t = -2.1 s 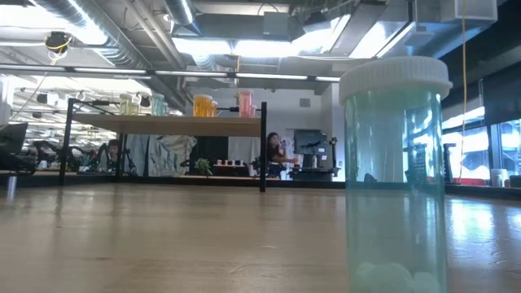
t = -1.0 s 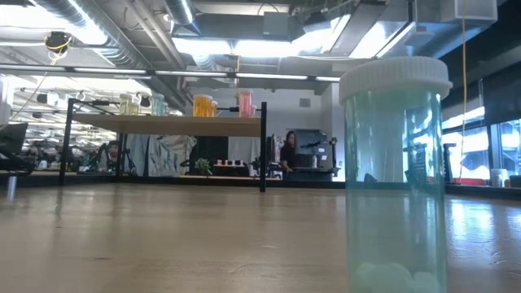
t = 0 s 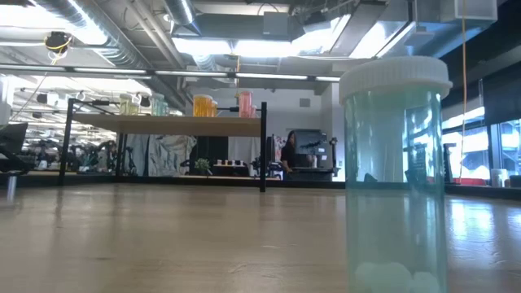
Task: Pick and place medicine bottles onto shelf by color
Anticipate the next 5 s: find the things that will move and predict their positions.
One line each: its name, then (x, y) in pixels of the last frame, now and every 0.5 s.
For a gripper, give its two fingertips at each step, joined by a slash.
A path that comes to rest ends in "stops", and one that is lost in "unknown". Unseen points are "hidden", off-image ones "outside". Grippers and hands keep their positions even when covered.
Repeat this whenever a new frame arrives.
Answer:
robot's right gripper: outside outside outside outside outside outside outside outside/(180, 9) outside/(179, 2) outside/(177, 15) outside

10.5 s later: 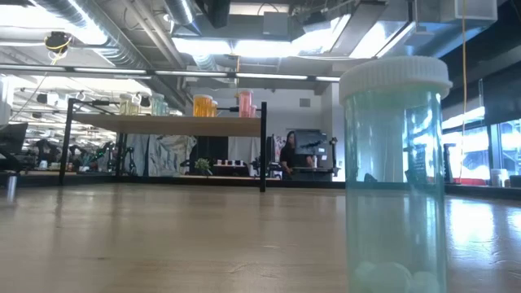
orange medicine bottle: hidden hidden hidden hidden hidden hidden hidden (193, 4) (192, 36) (195, 73) (201, 93)
robot's right gripper: outside outside outside outside outside outside outside outside/(197, 4) (177, 34)/(197, 47) (172, 88)/(192, 95) (187, 98)/(205, 103)

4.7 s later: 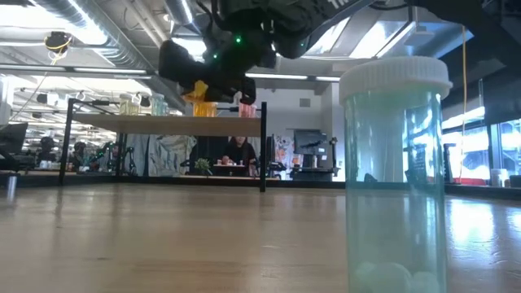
orange medicine bottle: (197, 88) (202, 96) (201, 99) (201, 99) (201, 101) stops
pink medicine bottle: (245, 104) (244, 104) (242, 104) (241, 104) (239, 105) (231, 106) stops
robot's right gripper: (180, 92)/(199, 99) (188, 101)/(205, 106) (186, 104)/(203, 110) (186, 104)/(202, 110) (185, 102)/(203, 110) (192, 102)/(210, 109) (186, 95)/(204, 101) (190, 86)/(207, 91) (179, 54)/(197, 60) outside (205, 20)/(219, 26)

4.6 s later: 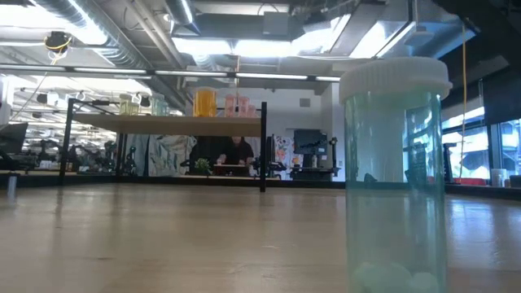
robot's right gripper: outside (214, 32)/(226, 39) (242, 63)/(245, 73) (239, 91)/(242, 98) (240, 97)/(243, 102) (241, 97)/(244, 103) (238, 102)/(242, 109) (239, 106)/(243, 111) (245, 108)/(248, 113) (243, 94)/(247, 100) (238, 83)/(241, 89)

